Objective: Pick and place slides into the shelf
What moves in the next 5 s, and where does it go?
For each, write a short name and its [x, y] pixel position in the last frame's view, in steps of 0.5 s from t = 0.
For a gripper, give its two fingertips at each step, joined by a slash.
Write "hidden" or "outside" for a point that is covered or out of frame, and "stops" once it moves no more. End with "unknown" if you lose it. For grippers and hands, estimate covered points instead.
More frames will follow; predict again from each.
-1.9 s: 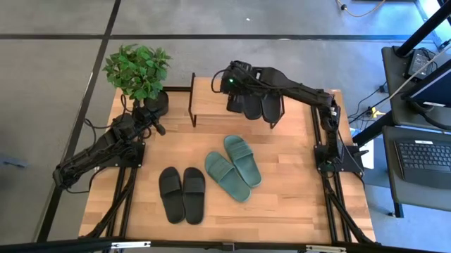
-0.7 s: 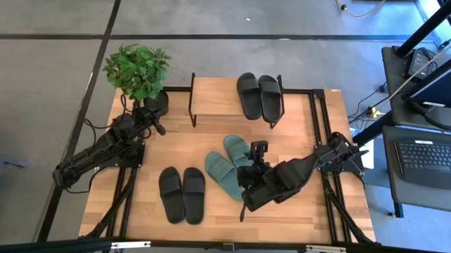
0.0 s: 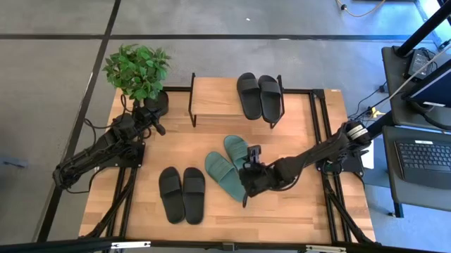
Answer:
green slide: [242, 160] [242, 160] [242, 160] [242, 160] [243, 160] [244, 160] [246, 162] [249, 164] [249, 151] [249, 145] [250, 142]
robot's right gripper: [243, 169]/[242, 159] [245, 162]/[244, 153] [245, 159]/[244, 150] [243, 158]/[243, 148] [241, 152]/[241, 147] [241, 149]/[241, 149] [244, 151]/[244, 151] [247, 152]/[247, 152] [251, 137]/[251, 137] [252, 130]/[252, 130] [251, 132]/[253, 129]

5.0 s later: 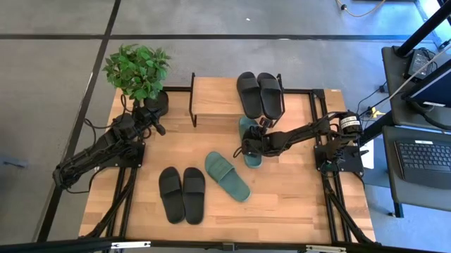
green slide: [250, 142] [250, 142] [250, 142] [250, 142] [251, 139] [250, 126] [250, 116] stops
robot's right gripper: [251, 132]/[253, 129] [249, 136]/[253, 128] [247, 150]/[250, 140] [253, 185]/[251, 174] [252, 180]/[250, 170] [248, 158]/[248, 149] [246, 147]/[247, 137] [243, 150]/[243, 140] [234, 175]/[230, 164] [228, 177]/[224, 167] [225, 170]/[221, 161]

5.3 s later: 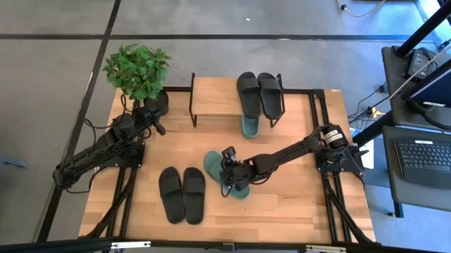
green slide: [226, 175] [223, 155] [225, 149] [227, 142] [228, 140] [228, 139] [229, 139] [229, 139] [229, 137] [230, 131] [229, 117]
robot's right gripper: [224, 168]/[223, 164] [224, 145]/[224, 145] [229, 134]/[229, 134] [232, 131]/[232, 130] [232, 131]/[233, 129] [231, 135]/[234, 127] [230, 140]/[233, 130] [227, 163]/[227, 152] [231, 185]/[228, 174] [228, 170]/[227, 159] [227, 152]/[227, 142]

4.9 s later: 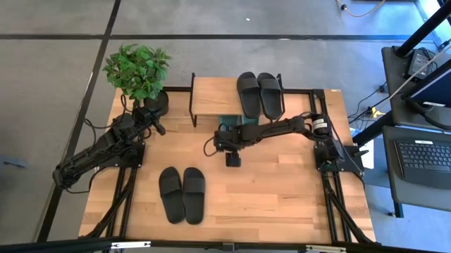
robot's left gripper: [166, 107]/[166, 107] [166, 107]/[166, 107] [166, 107]/[166, 107] [166, 107]/[166, 107] [173, 118]/[173, 118] [173, 138]/[173, 138] [170, 139]/[170, 139] [173, 135]/[171, 144] [191, 145]/[189, 156] [196, 177]/[194, 187] [197, 187]/[195, 197]
robot's right gripper: [227, 154]/[227, 144] [227, 153]/[227, 143] [242, 158]/[242, 146] [254, 163]/[253, 151] [258, 163]/[258, 151] [258, 162]/[258, 150] stops

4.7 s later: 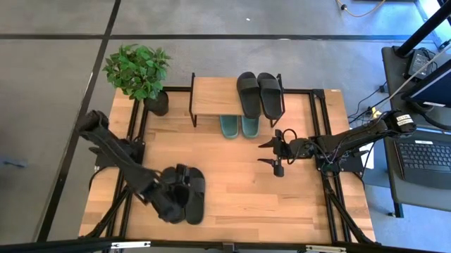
black slide: [194, 195] [194, 195] [194, 195] [194, 194] [194, 192] [199, 172] [214, 126] [225, 98] stops
robot's left gripper: [197, 185]/[196, 196] [198, 188]/[197, 197] [198, 184]/[196, 193] [198, 181]/[197, 191] [197, 183]/[197, 186] [198, 165]/[198, 165] [215, 105]/[216, 105] [225, 79]/[225, 79] [227, 83]/[227, 83] [230, 86]/[230, 86] [231, 87]/[231, 88]

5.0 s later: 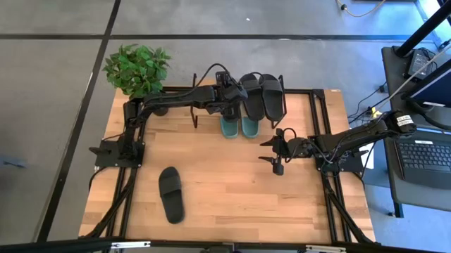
robot's left gripper: [231, 87]/[231, 88] [231, 85]/[231, 89] [230, 83]/[231, 91] [213, 95]/[215, 105] [189, 144]/[191, 154] [185, 185]/[187, 195] [174, 187]/[176, 196] [174, 186]/[176, 194] [170, 182]/[172, 190] [173, 179]/[176, 186] [173, 179]/[173, 180]

